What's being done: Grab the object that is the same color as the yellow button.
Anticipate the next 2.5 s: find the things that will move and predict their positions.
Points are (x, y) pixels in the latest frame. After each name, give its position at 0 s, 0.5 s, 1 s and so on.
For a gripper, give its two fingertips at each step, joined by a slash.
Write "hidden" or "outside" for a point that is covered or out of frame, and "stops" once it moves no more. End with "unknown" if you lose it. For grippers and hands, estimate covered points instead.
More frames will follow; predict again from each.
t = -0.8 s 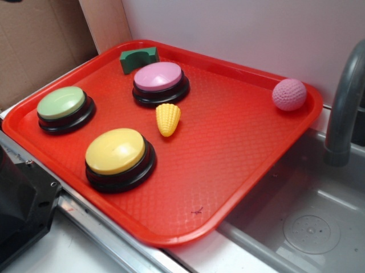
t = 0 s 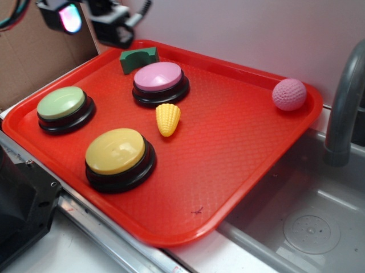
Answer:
yellow toy corn: (168, 119) (168, 119) (168, 119) (169, 118) (172, 114) (165, 93)
robot's right gripper: (76, 35)/(116, 44) (124, 73)/(172, 72) (123, 74)/(171, 72) (133, 112)/(178, 113) (159, 121)/(190, 124) (159, 84)/(192, 87)

